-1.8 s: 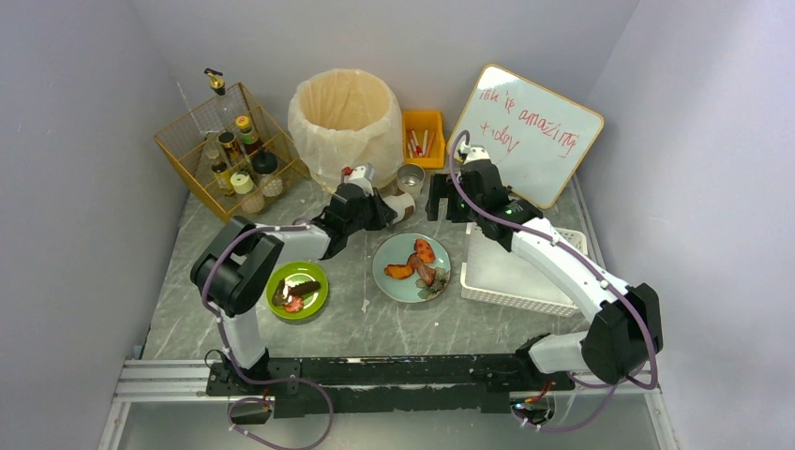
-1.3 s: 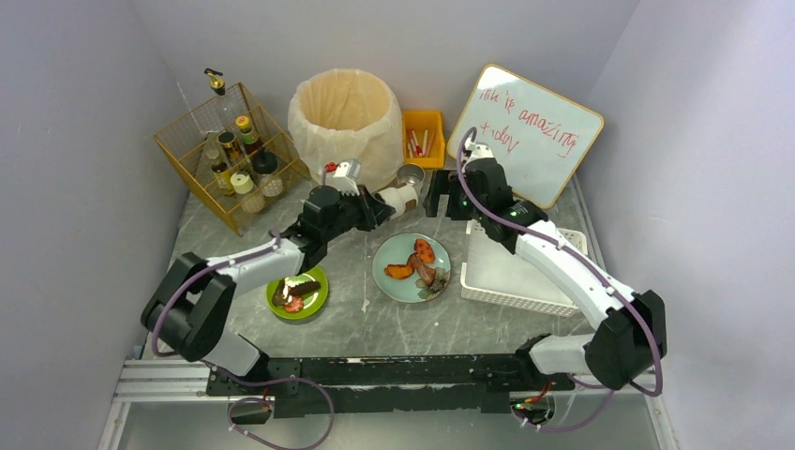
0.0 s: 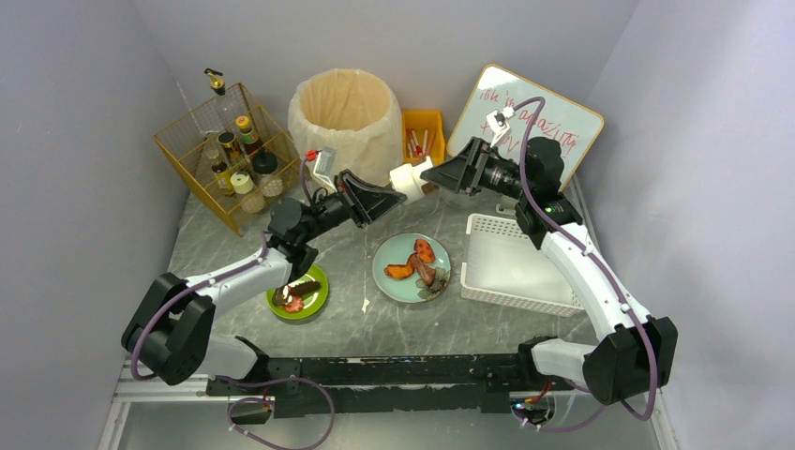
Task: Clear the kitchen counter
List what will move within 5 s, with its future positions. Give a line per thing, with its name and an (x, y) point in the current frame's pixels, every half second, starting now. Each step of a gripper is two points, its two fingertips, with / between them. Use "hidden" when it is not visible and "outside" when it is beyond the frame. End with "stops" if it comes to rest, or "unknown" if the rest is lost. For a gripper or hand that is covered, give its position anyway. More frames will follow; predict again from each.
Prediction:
white cup with brown band: (412, 180) (412, 180) (454, 196) (486, 219) (490, 238) (483, 244) (467, 244) (465, 242) (463, 241) stops
white plastic basket: (523, 266) (523, 266) (523, 266) (523, 266) (523, 266) (521, 265) (509, 258) stops
robot's left gripper: (405, 194)/(405, 195) (405, 193)/(406, 196) (396, 184)/(412, 194) (387, 187)/(410, 192) (384, 192)/(409, 195) (383, 196)/(408, 197) (380, 195)/(405, 195) (373, 196)/(400, 195) (372, 196)/(398, 195) (386, 192)/(417, 197) (413, 185)/(439, 200)
robot's right gripper: (421, 173)/(433, 174) (424, 172)/(434, 173) (460, 188)/(482, 193) (492, 207)/(519, 214) (487, 224)/(514, 230) (477, 229)/(503, 233) (457, 232)/(482, 233) (454, 228)/(479, 228) (450, 229)/(481, 228) (456, 210)/(487, 213) (476, 192)/(509, 200)

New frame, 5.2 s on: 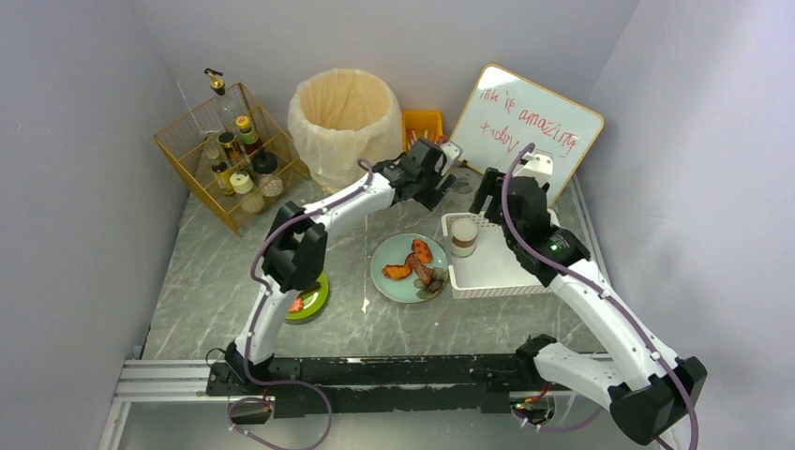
white cup with brown band: hidden (411, 183) (411, 183) (409, 188) (418, 161) (419, 164) (424, 167) (437, 169) stops
robot's left gripper: (413, 182)/(435, 200) (414, 176)/(431, 192) (413, 181)/(422, 189) (419, 185)/(420, 186) (425, 156)/(426, 156) (422, 162)/(423, 162) (414, 162)/(415, 162) (433, 165)/(434, 165) (435, 165)/(435, 166) (426, 159)/(426, 160) (426, 160)/(426, 161)
robot's right gripper: (479, 191)/(511, 199) (479, 193)/(511, 201) (477, 195)/(510, 202) (472, 197)/(505, 203) (472, 192)/(504, 201) (468, 177)/(493, 187) (457, 171)/(473, 179) (459, 164)/(471, 166) (458, 165)/(469, 165) (457, 170)/(464, 167) (456, 171)/(463, 166)

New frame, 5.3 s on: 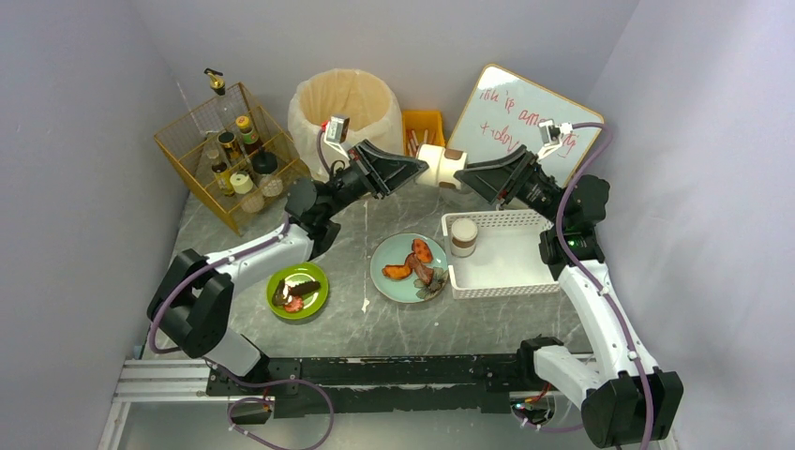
white cup with brown band: (441, 167) (442, 170) (445, 172) (460, 182) (486, 220) (481, 243) (478, 254) (474, 266) (471, 270) stops
robot's left gripper: (427, 162)/(427, 163) (428, 164)/(428, 164) (430, 165)/(429, 167) (407, 151)/(423, 157) (374, 147)/(404, 152) (368, 149)/(400, 153) stops
robot's right gripper: (456, 171)/(462, 165) (454, 170)/(460, 166) (454, 171)/(459, 169) (466, 174)/(484, 179) (482, 209)/(508, 216) (473, 232)/(501, 234) (467, 245)/(495, 244) (464, 256)/(492, 254) (459, 262)/(486, 260) stops

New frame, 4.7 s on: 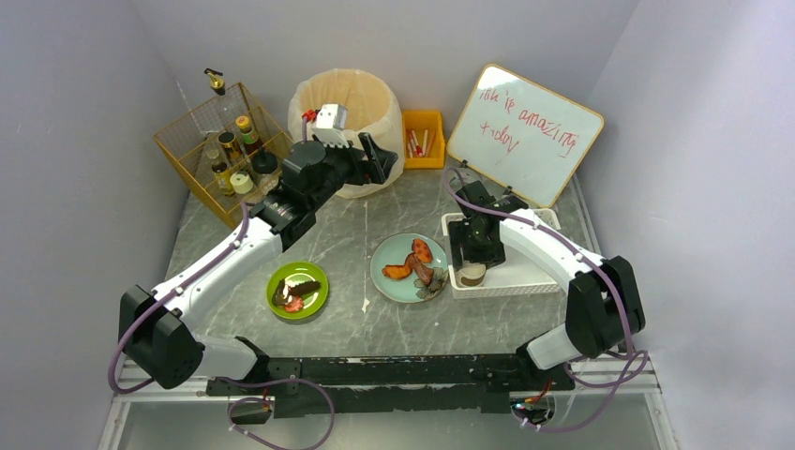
pale teal plate: (409, 267) (409, 267) (409, 267) (409, 267) (409, 267) (409, 267) (409, 267) (409, 267) (407, 266) (396, 257) (385, 249)
orange chicken wing: (396, 271) (396, 271) (396, 271) (396, 271) (396, 271) (396, 271) (396, 271) (397, 271) (396, 270) (385, 261) (373, 252)
red-orange meat piece: (421, 250) (421, 250) (421, 250) (421, 250) (421, 250) (421, 250) (421, 250) (421, 250) (421, 249) (408, 239) (396, 230)
brown meat strip: (420, 269) (420, 269) (420, 269) (420, 269) (420, 269) (420, 269) (420, 269) (420, 269) (418, 267) (407, 258) (396, 249)
robot's left gripper: (365, 152)/(396, 154) (362, 151)/(394, 153) (349, 155)/(382, 157) (343, 168)/(377, 171) (351, 223)/(380, 226) (358, 252)/(381, 254) (366, 262)/(381, 262) (375, 262)/(381, 262) (375, 260)/(376, 260) (359, 253)/(360, 253) (351, 239)/(351, 238)
robot's right gripper: (459, 268)/(486, 266) (457, 267)/(487, 265) (457, 241)/(488, 240) (457, 202)/(489, 203) (454, 199)/(486, 200) (454, 199)/(486, 200) (452, 201)/(484, 201) (450, 202)/(482, 203) (450, 203)/(482, 203) (448, 199)/(479, 199) (434, 200)/(463, 202)

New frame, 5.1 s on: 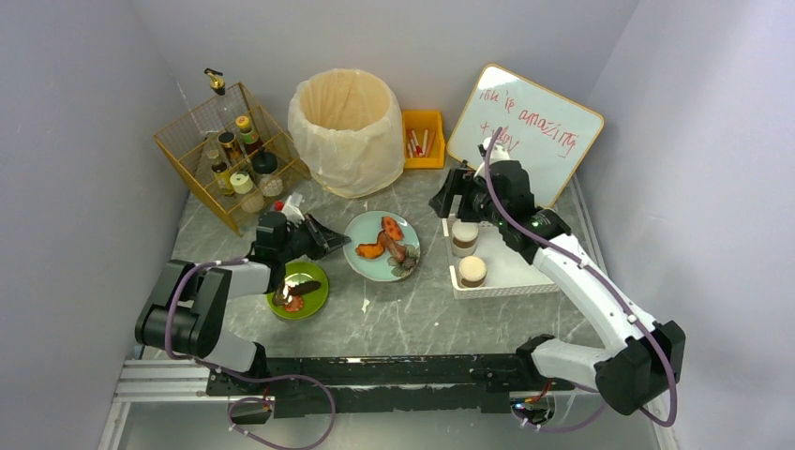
pale teal plate: (381, 246) (380, 229) (380, 220) (380, 216) (379, 213) (380, 211) (383, 205) (414, 198) (441, 170) (452, 122) (428, 82)
orange chicken wing: (370, 250) (368, 235) (366, 226) (366, 222) (367, 219) (368, 218) (370, 209) (401, 198) (427, 168) (440, 118) (416, 79)
red-orange meat piece: (393, 227) (391, 208) (390, 198) (390, 194) (390, 190) (391, 189) (400, 187) (434, 186) (463, 163) (477, 119) (452, 78)
brown meat strip: (393, 246) (392, 229) (392, 219) (392, 215) (393, 212) (394, 210) (397, 207) (425, 203) (449, 176) (459, 130) (434, 89)
robot's left gripper: (349, 239)/(349, 238) (345, 224)/(345, 224) (342, 216)/(342, 216) (342, 212)/(342, 212) (343, 210)/(343, 210) (343, 209)/(344, 209) (345, 195)/(348, 190) (338, 179)/(354, 172) (305, 185)/(333, 181) (305, 206)/(333, 203) (297, 209)/(327, 207)
robot's right gripper: (431, 201)/(460, 203) (425, 205)/(453, 209) (418, 199)/(440, 205) (410, 207)/(423, 213) (408, 204)/(416, 209) (406, 204)/(409, 206) (410, 204)/(412, 206) (440, 205)/(441, 208) (464, 183)/(466, 187) (479, 140)/(480, 143) (449, 92)/(450, 96)

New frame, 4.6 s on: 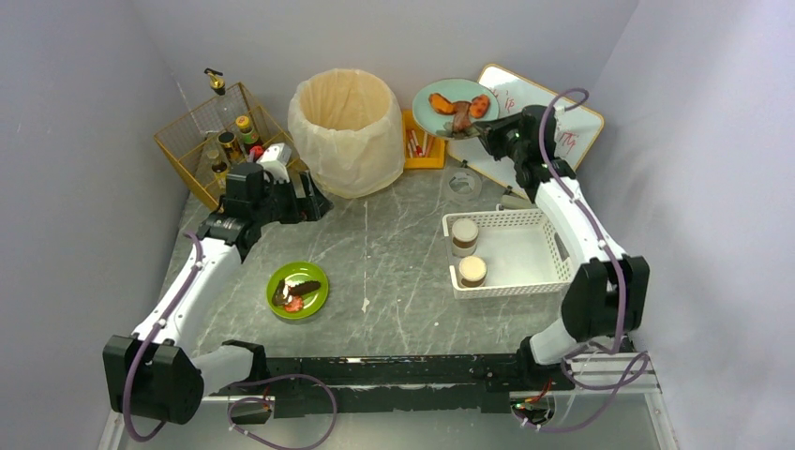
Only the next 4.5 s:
pale teal plate: (455, 108) (417, 76) (377, 80) (371, 77) (357, 81) (362, 72) (405, 107) (457, 159) (509, 210) (519, 233)
orange chicken wing: (442, 103) (404, 74) (363, 82) (349, 93) hidden hidden hidden hidden hidden hidden
red-orange meat piece: (479, 106) (440, 72) (396, 75) (373, 91) (354, 121) hidden hidden hidden hidden hidden
brown meat strip: (461, 116) (423, 84) (383, 90) (366, 103) hidden hidden hidden hidden hidden hidden
robot's left gripper: (303, 206)/(332, 204) (297, 209)/(327, 207) (298, 210)/(327, 207) (303, 216)/(329, 213) (306, 218)/(331, 215) (307, 219)/(331, 215) (307, 218)/(331, 214) (311, 221)/(335, 218) stops
robot's right gripper: (474, 124)/(476, 127) (436, 89)/(437, 92) (398, 91)/(400, 94) (392, 82)/(395, 83) (375, 70)/(379, 70) (387, 54)/(391, 55) (448, 74)/(449, 77) (535, 112)/(536, 115) (548, 213)/(550, 217) (562, 238)/(563, 242)

